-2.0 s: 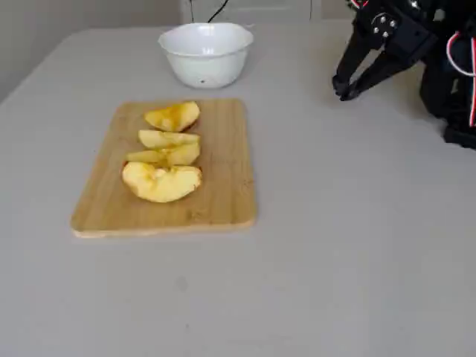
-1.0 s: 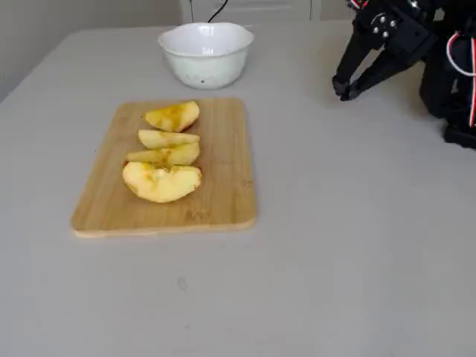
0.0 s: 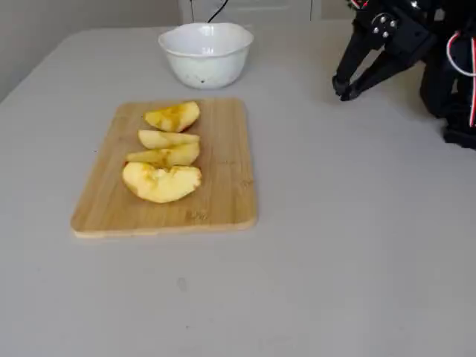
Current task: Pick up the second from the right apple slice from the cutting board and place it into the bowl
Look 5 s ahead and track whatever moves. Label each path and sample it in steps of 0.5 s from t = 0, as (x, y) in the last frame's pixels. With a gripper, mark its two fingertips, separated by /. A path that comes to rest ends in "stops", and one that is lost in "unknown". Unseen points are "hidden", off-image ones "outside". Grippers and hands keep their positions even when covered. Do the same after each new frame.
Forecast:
thin apple slice: (168, 140) (168, 140) (168, 140) (168, 140) (168, 140) (168, 140) (168, 140) (169, 137) (144, 77) hidden hidden
black robot gripper: (338, 94)/(343, 100) (338, 94)/(343, 100) (338, 95)/(343, 101) (327, 100)/(341, 103) (244, 74)/(270, 67) (168, 106)/(202, 94) (156, 140)/(193, 127) (164, 147)/(191, 138) (140, 92)/(167, 86) outside (186, 0)/(203, 16)

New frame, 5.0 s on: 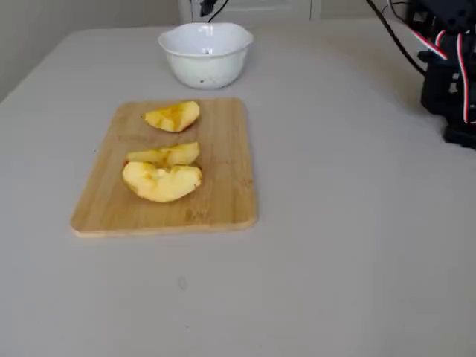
black robot gripper: (186, 0)/(203, 16) outside outside (338, 82)/(342, 87) (337, 84)/(342, 89) (337, 87)/(342, 92) stops

